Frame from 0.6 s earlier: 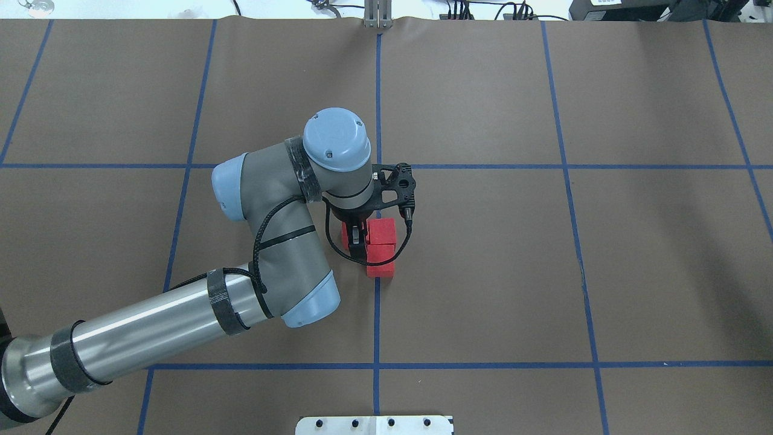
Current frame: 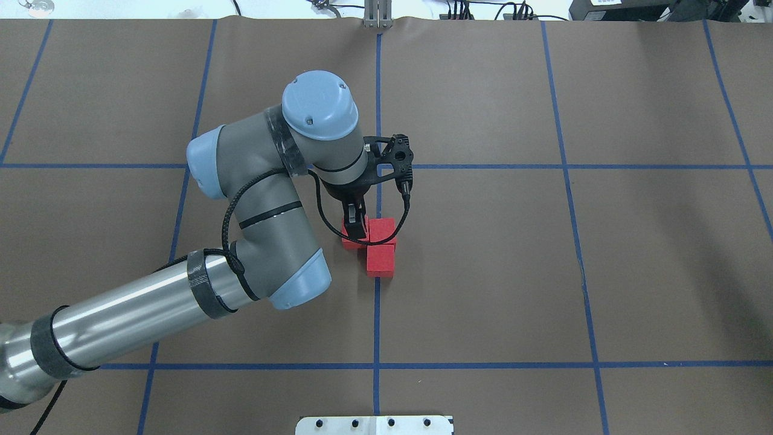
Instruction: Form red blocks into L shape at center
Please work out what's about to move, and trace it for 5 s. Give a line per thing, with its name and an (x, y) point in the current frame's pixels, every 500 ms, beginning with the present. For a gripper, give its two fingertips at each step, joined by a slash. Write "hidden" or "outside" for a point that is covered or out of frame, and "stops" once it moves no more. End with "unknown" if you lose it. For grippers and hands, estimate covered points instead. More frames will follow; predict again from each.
robot's left gripper: (357, 183)/(360, 227) (280, 107)/(290, 149) (132, 76)/(153, 108) outside/(5, 120) outside outside stops

